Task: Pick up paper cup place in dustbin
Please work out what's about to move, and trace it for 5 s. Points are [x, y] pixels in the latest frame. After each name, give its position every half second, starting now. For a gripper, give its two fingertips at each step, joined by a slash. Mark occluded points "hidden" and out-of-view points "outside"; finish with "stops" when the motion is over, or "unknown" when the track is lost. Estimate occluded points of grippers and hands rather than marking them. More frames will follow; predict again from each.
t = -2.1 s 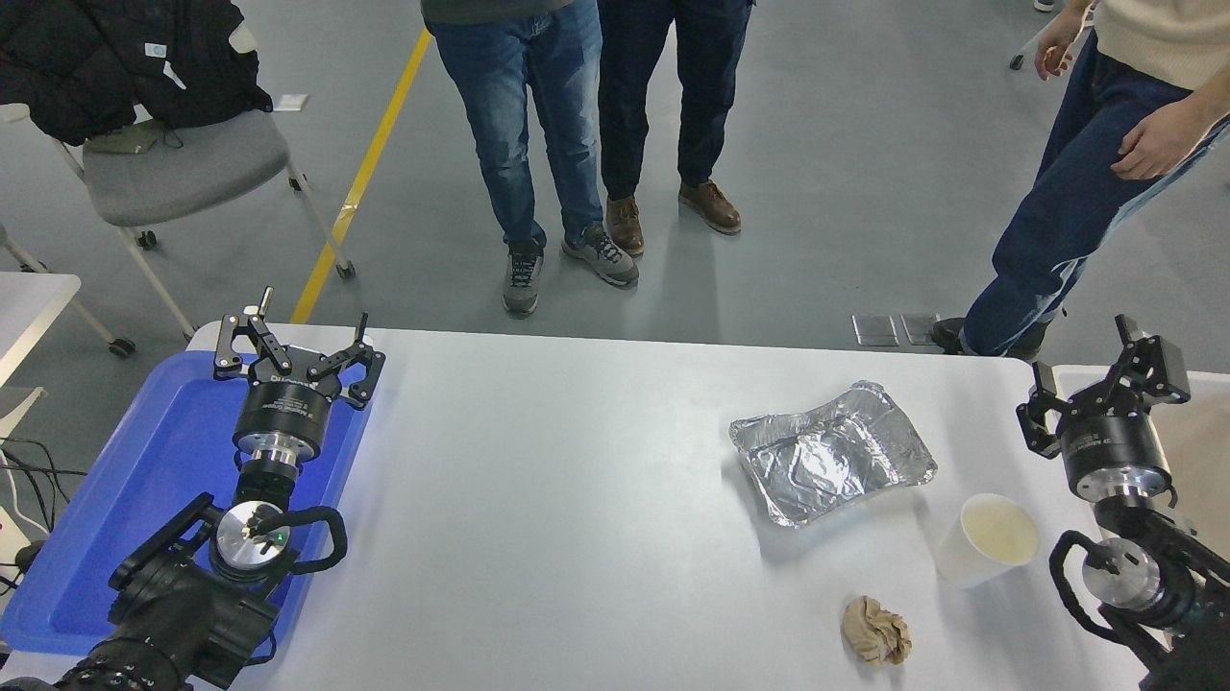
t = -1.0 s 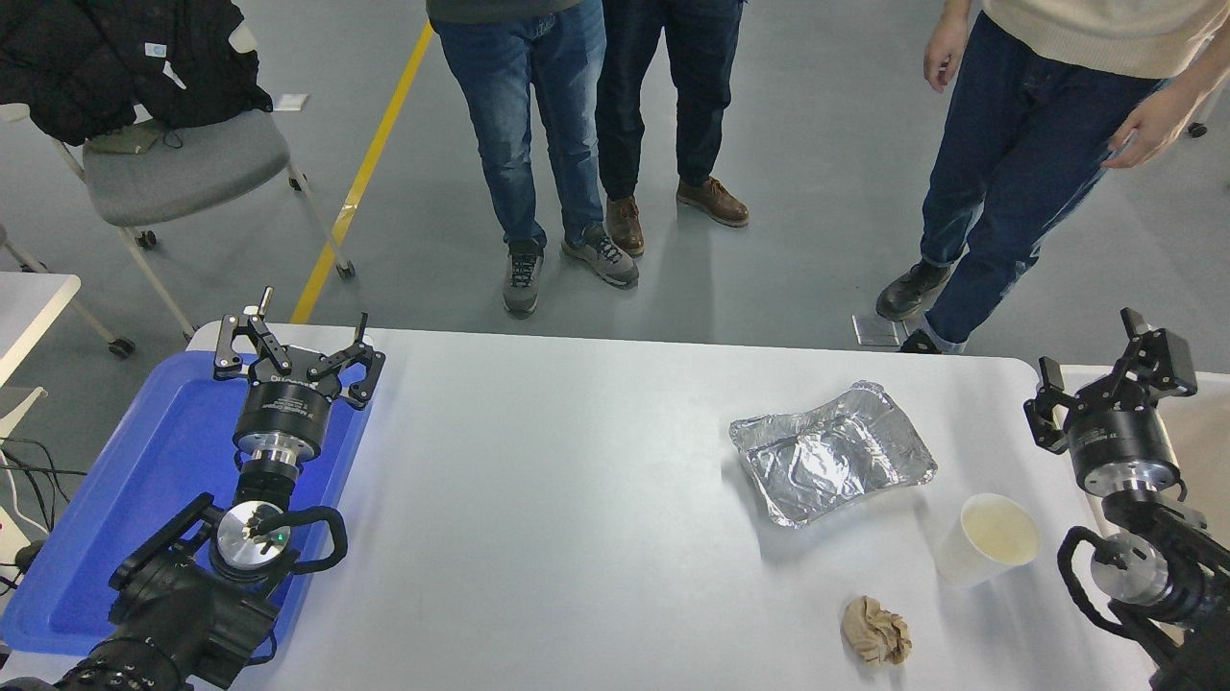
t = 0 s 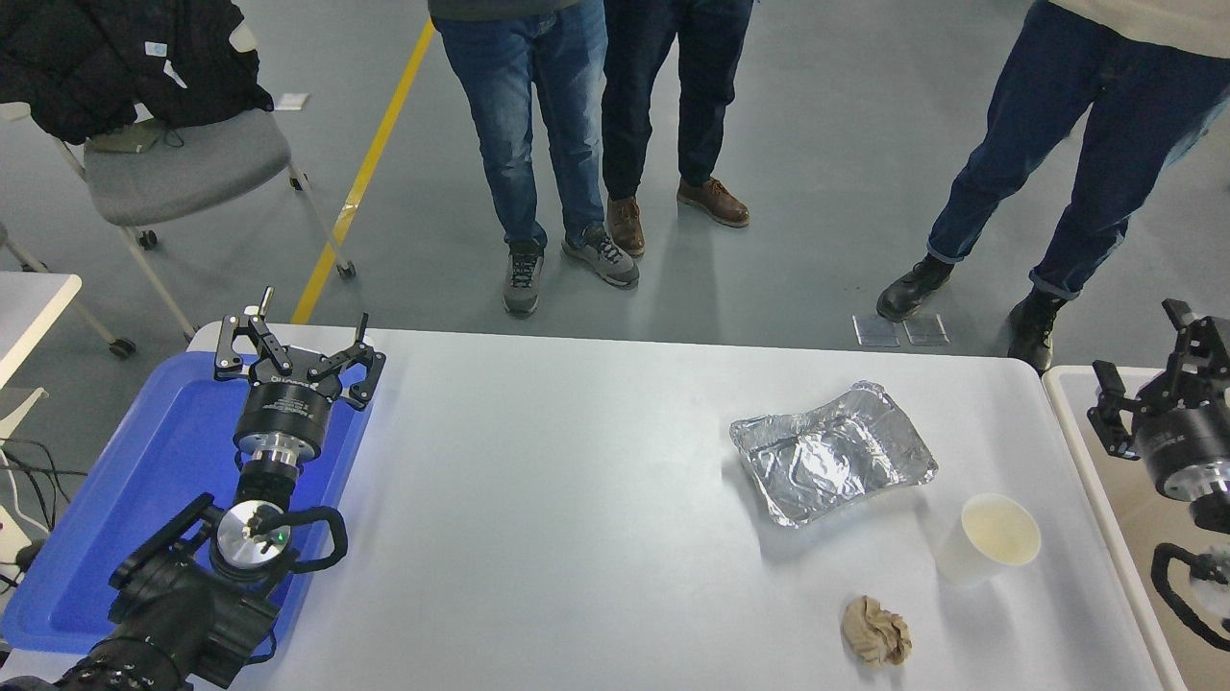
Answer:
right gripper: [1099, 363]/[1170, 301] [1139, 378]/[1184, 303] outside [1172, 451]/[1217, 524] [1187, 438]/[1226, 474] outside [1207, 351]/[1228, 365] [1112, 320]/[1215, 309] [1097, 328]/[1224, 336] [1076, 366]/[1201, 382] [1003, 455]/[1103, 468]

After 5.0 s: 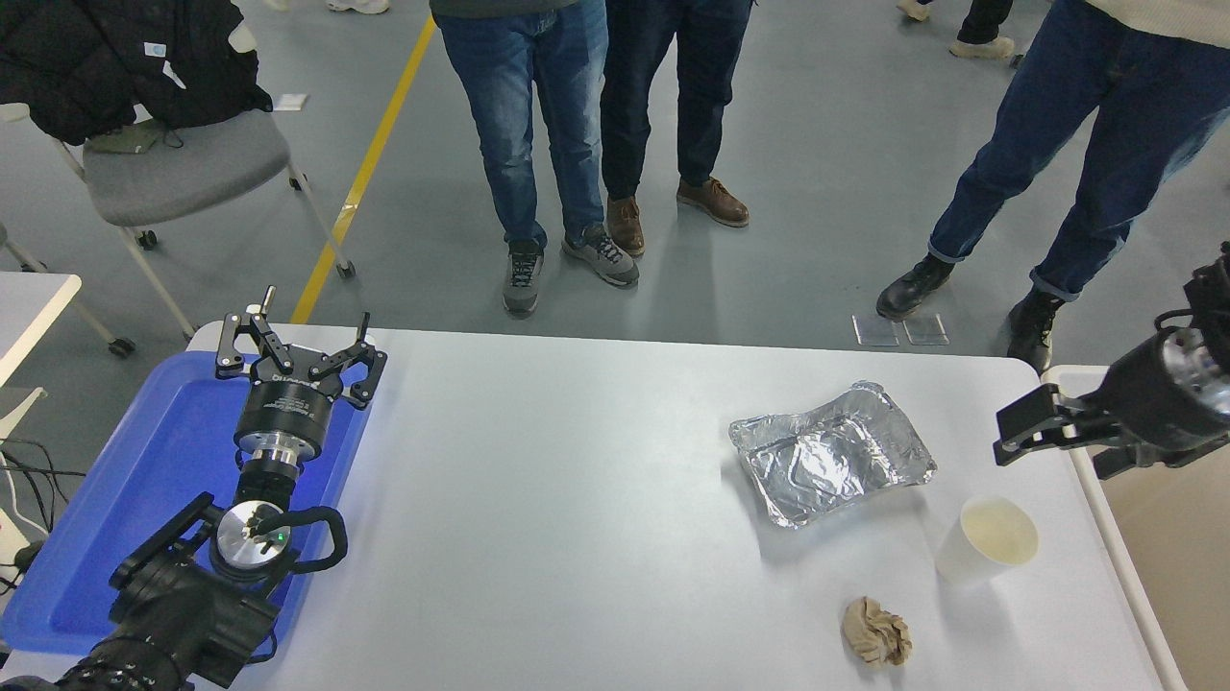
white paper cup: [988, 539] [988, 539] [988, 539] [986, 539] [984, 539] [990, 530] [1018, 487] [1059, 399] [1108, 306] [1182, 326] hidden
right gripper: [1001, 457]/[1101, 470] [974, 494]/[1067, 506] [977, 519]/[1062, 532] [994, 539]/[1021, 540] [1011, 535]/[1021, 548] [1020, 524]/[1029, 538] [1057, 480]/[1067, 491] [1105, 390]/[1117, 400] [1157, 299]/[1168, 311] outside outside

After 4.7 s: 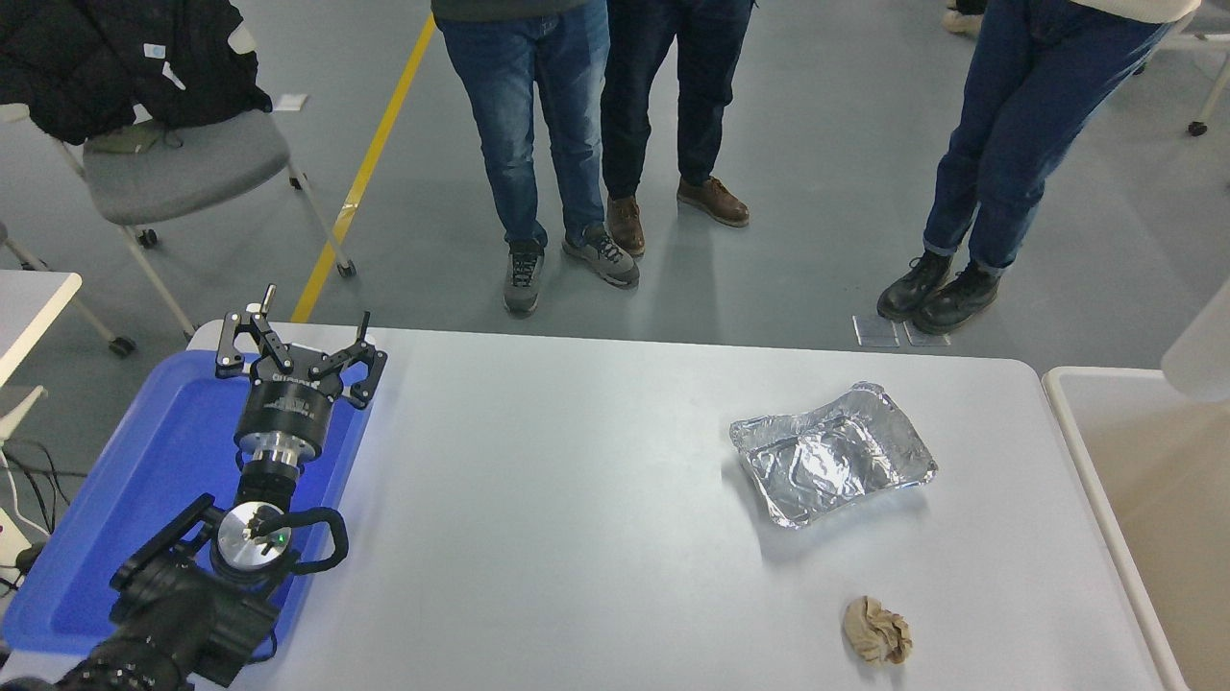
white paper cup: [1215, 345] hidden hidden hidden hidden hidden [1174, 599] hidden hidden hidden hidden

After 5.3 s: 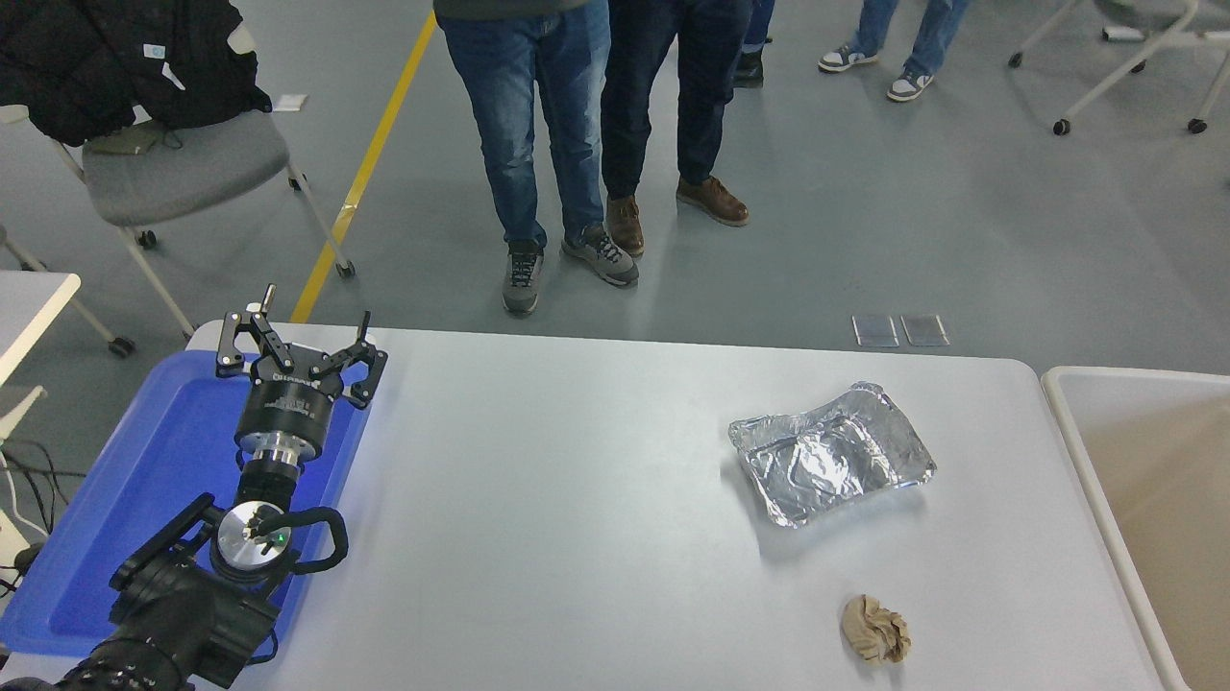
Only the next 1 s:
right gripper: outside [1217, 342]/[1228, 345] [1128, 306]/[1217, 308]

